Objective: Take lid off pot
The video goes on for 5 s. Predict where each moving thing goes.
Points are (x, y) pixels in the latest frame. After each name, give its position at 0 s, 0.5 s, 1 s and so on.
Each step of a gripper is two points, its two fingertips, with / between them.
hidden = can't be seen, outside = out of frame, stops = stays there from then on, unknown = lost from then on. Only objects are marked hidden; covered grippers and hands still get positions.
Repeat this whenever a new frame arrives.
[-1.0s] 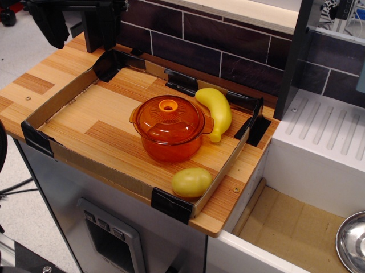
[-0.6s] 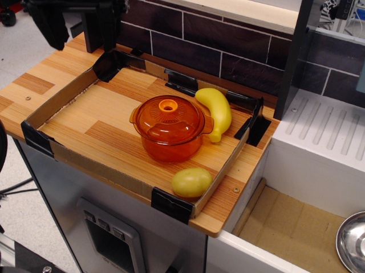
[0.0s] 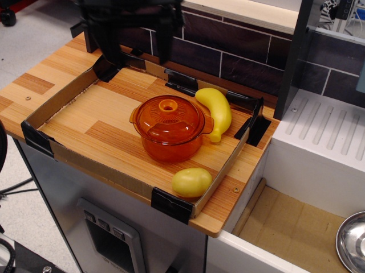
orange transparent pot lid: (169, 118) (169, 118) (169, 118) (168, 119) (161, 120) (143, 79) (125, 38) (117, 60) (108, 82) (121, 90) (123, 96)
black robot gripper: (113, 61)/(164, 63) (137, 84)/(186, 87) (143, 96)/(189, 101) (140, 111)/(182, 117) (147, 116)/(172, 119) (127, 74)/(152, 75) (107, 32)/(132, 31) (100, 54)/(123, 54) (93, 77)/(113, 77) (102, 78)/(129, 79) (96, 72)/(137, 72)

